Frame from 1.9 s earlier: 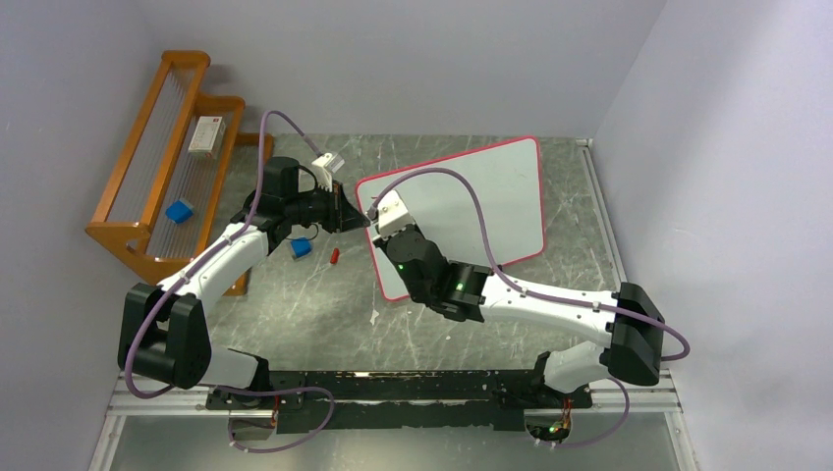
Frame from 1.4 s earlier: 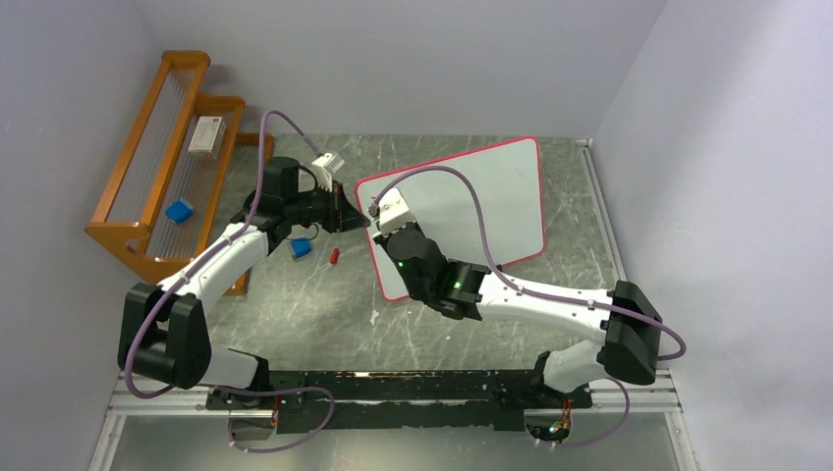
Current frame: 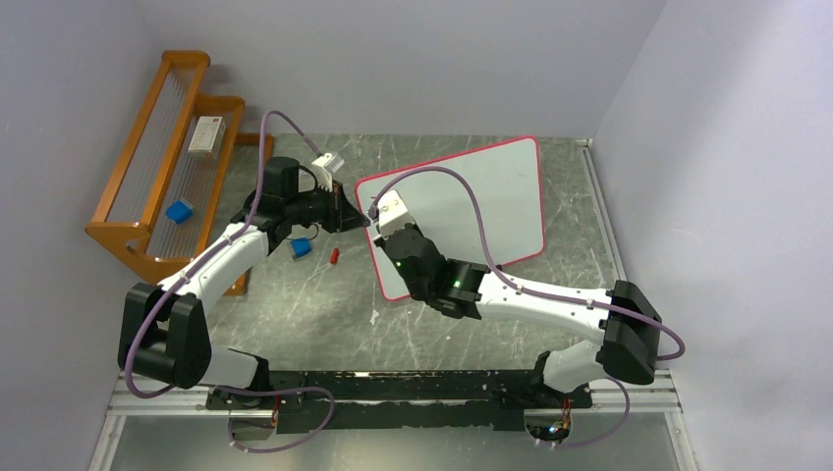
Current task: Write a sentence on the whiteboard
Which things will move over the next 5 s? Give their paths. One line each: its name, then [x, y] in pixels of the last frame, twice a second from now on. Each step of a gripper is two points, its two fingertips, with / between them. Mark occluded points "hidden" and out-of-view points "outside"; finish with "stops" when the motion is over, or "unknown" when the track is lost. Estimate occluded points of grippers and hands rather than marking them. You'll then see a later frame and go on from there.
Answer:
white marker with red tip: [384, 216] [385, 215] [384, 215] [383, 215] [384, 215] [387, 216] [391, 218] [393, 217] [395, 219] [398, 221] [402, 219]
robot's right gripper: [395, 225]/[398, 223] [400, 222]/[402, 221] [398, 219]/[401, 218] [396, 219]/[398, 217] [394, 219]/[396, 217] [399, 216]/[402, 215] [404, 218]/[406, 217] [403, 216]/[406, 214] [404, 217]/[406, 216] [409, 222]/[412, 221] [412, 215]/[414, 214]

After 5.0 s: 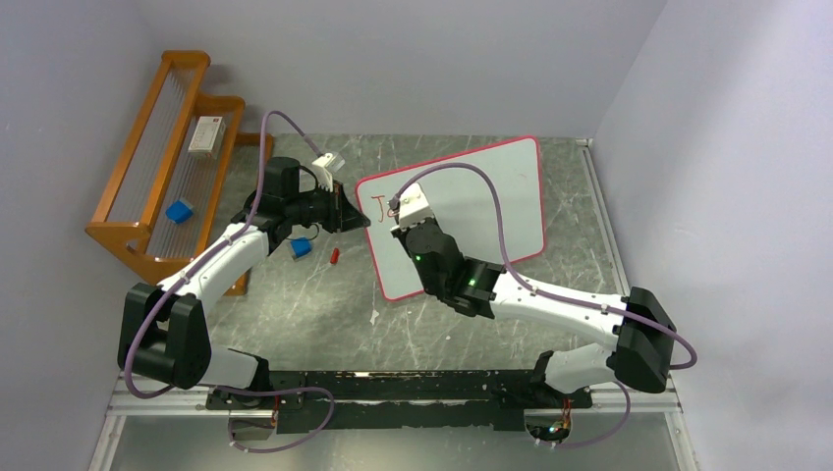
white marker with red tip: [402, 219] [401, 217] [402, 221] [401, 226] [410, 227] [433, 218] [441, 215] stops
robot's right gripper: [412, 215]/[414, 214] [411, 214]/[414, 213] [411, 220]/[413, 219] [409, 231]/[412, 230] [410, 234]/[413, 233] [436, 214]/[439, 213] [437, 209]/[440, 208] stops

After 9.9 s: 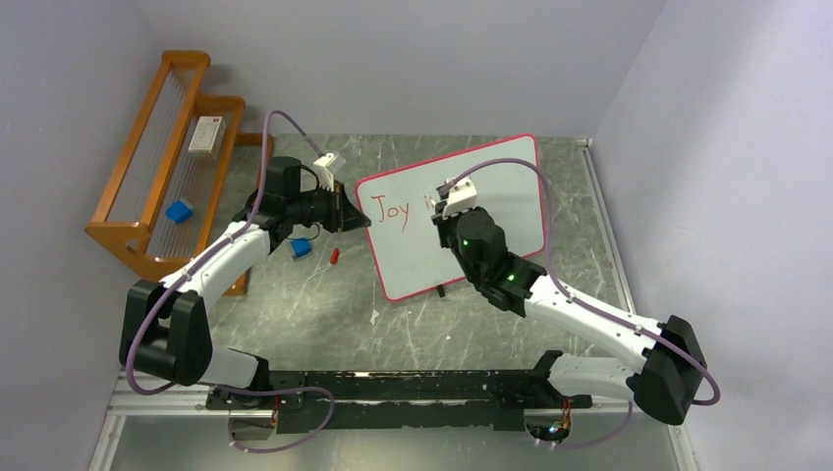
white marker with red tip: [444, 210] [442, 208] [447, 207] [450, 210] [452, 214] [452, 223] [438, 247] [419, 265] [410, 268] [403, 267] [397, 266]
robot's right gripper: [440, 207]/[442, 207] [440, 207]/[442, 206] [444, 203]/[446, 202] [447, 208]/[450, 207] [450, 212]/[452, 212] [449, 218]/[451, 218] [437, 243]/[440, 242] [418, 260]/[420, 259] [415, 261]/[417, 260] [409, 259]/[411, 258] [405, 257]/[407, 255]

